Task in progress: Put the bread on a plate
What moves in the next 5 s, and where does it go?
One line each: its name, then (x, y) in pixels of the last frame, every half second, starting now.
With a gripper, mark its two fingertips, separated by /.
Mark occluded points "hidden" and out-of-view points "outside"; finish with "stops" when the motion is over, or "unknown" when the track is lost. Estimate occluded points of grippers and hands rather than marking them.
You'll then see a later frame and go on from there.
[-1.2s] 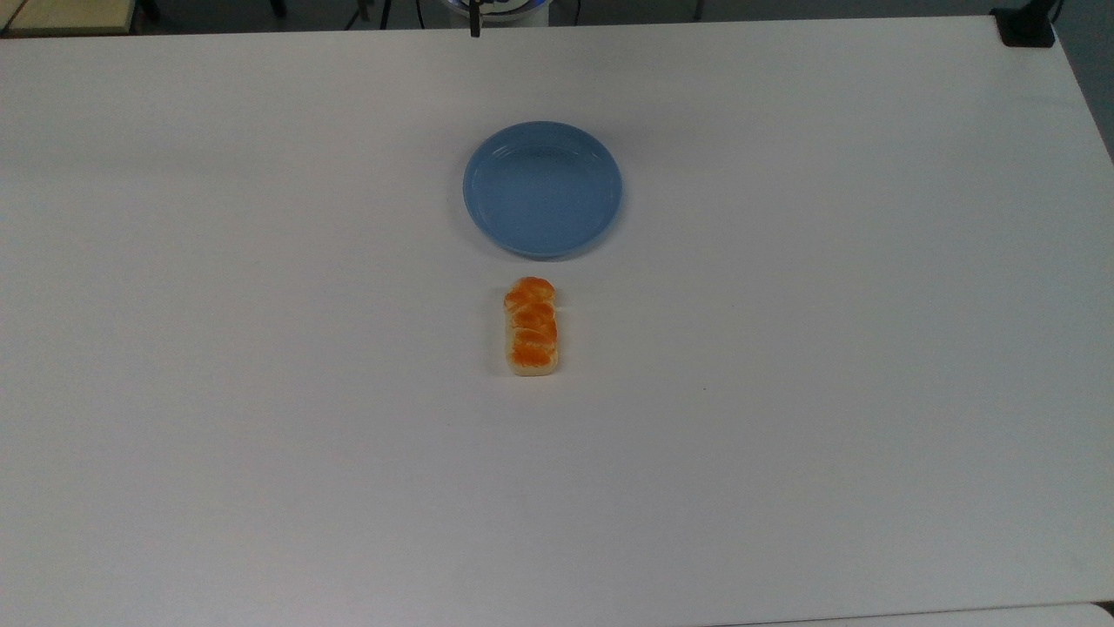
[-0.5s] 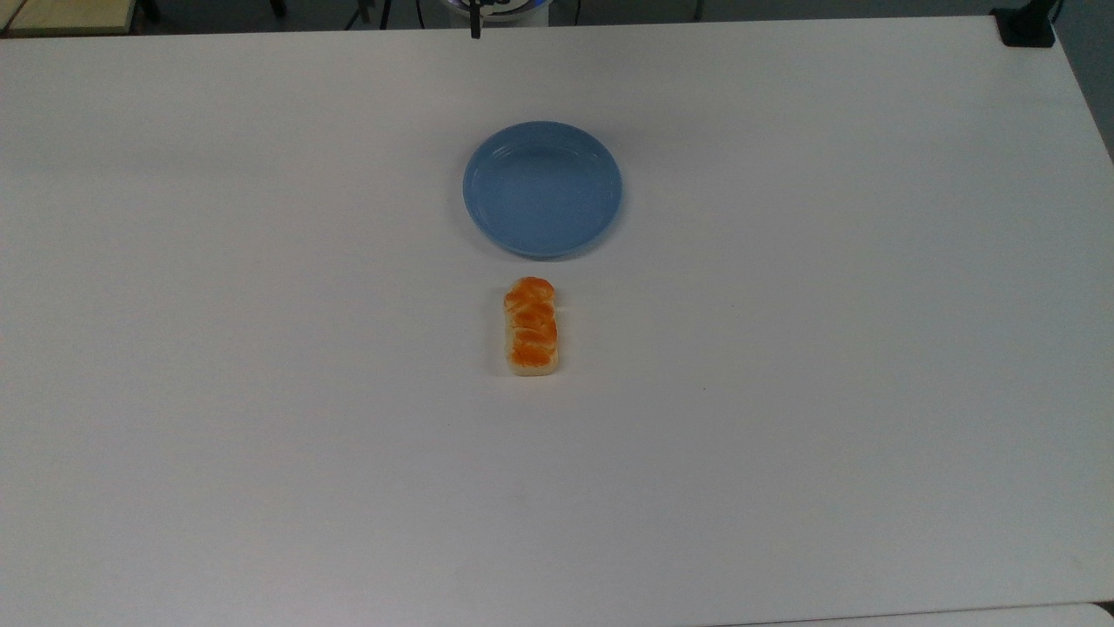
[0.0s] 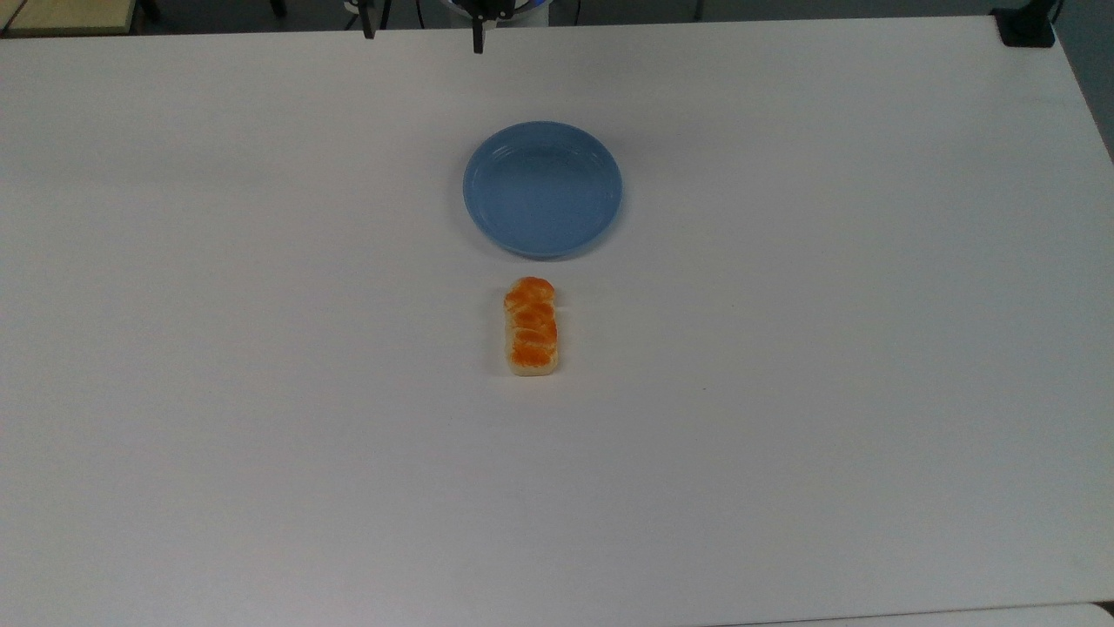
golden bread loaf: (531, 326) (531, 326) (531, 326) (531, 326) (531, 326) (533, 328) (533, 308) (524, 226) (533, 171) (540, 161) (542, 180)
gripper: (377, 36)/(474, 48) (388, 104)/(482, 115) (425, 210)/(513, 217) (460, 280)/(541, 284) (489, 317)/(565, 320) (511, 338)/(557, 341) (519, 329)/(549, 331) (508, 241)/(539, 243) (507, 158)/(535, 156) (524, 169)/(551, 169) (525, 199)/(557, 201)

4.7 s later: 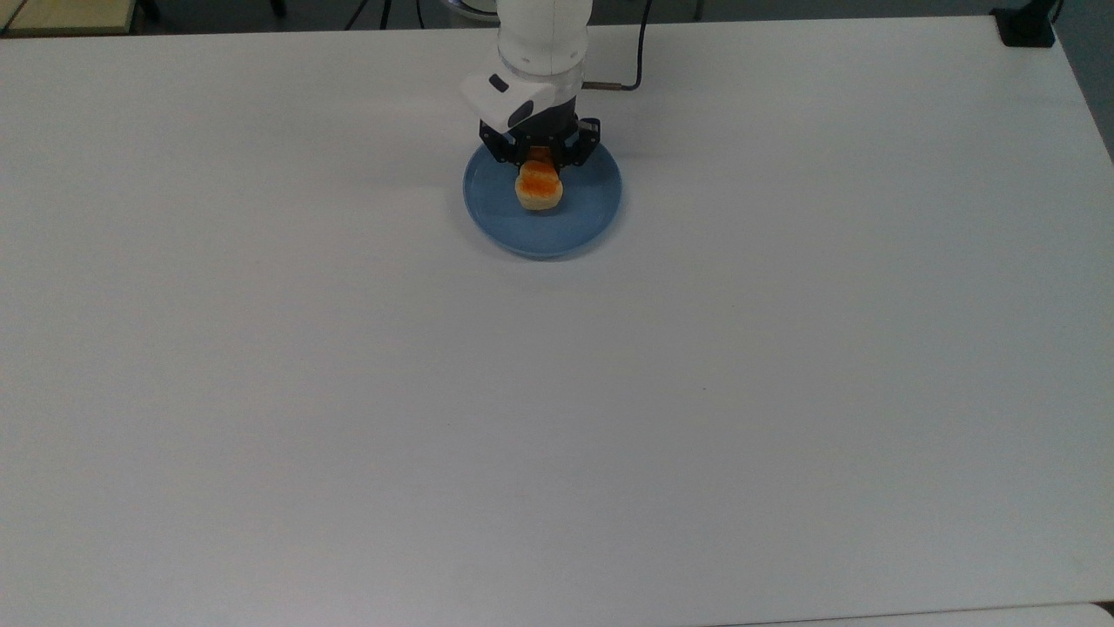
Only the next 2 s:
golden bread loaf: (540, 167) (545, 191) stops
gripper: (525, 181)/(554, 182) (516, 199)/(567, 202) (502, 174)/(576, 180) (485, 101)/(574, 108) (449, 40)/(544, 50)

